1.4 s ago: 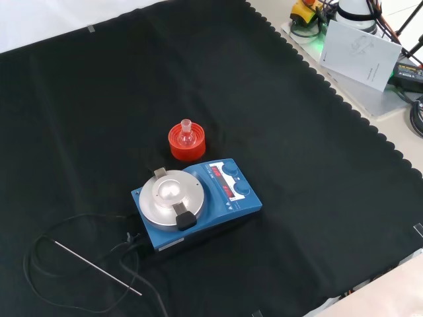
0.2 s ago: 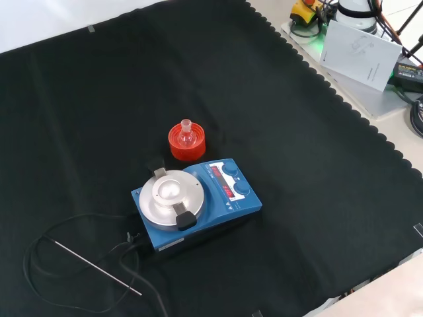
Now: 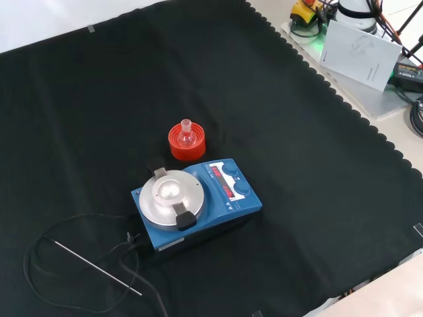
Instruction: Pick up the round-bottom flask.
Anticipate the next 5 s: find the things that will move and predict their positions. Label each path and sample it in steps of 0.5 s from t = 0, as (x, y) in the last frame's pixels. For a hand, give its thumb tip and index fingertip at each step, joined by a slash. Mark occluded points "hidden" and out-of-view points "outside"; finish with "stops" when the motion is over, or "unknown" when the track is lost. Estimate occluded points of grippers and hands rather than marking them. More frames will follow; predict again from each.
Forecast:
white and black robot hand: outside outside outside outside (213, 14)/(160, 4) (213, 20)/(160, 12) (213, 27)/(160, 21) (210, 37)/(159, 32) (194, 58)/(150, 57) (184, 71)/(142, 71) (192, 85)/(153, 88)

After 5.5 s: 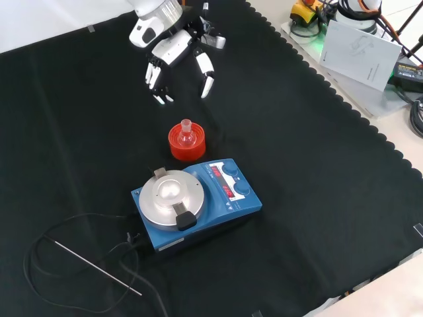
white and black robot hand: (202, 97)/(163, 103) (198, 105)/(160, 110) (198, 108)/(161, 113) (202, 115)/(165, 121) (206, 120)/(171, 128) (211, 121)/(174, 129) (212, 126)/(176, 134) (211, 128)/(174, 136) (208, 131)/(172, 137) (204, 131)/(175, 135) (201, 128)/(178, 132)

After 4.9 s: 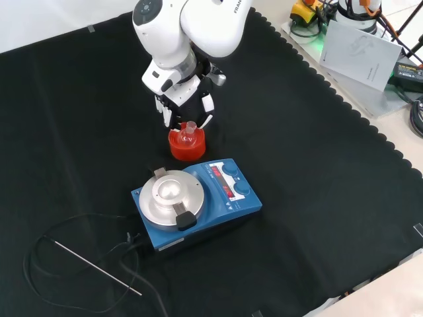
small glass round-bottom flask: (188, 135) (188, 135) (188, 135) (188, 135) (188, 135) (188, 135) (189, 135) (189, 135) (186, 135) (182, 134) (181, 129)
white and black robot hand: (200, 128)/(179, 131) (202, 129)/(174, 135) (203, 129)/(180, 132) (204, 128)/(185, 130) (205, 130)/(183, 134) (206, 131)/(183, 135) (206, 131)/(187, 133) (206, 132)/(189, 132) (201, 132)/(185, 132) (195, 130)/(180, 130) (194, 124)/(179, 124)

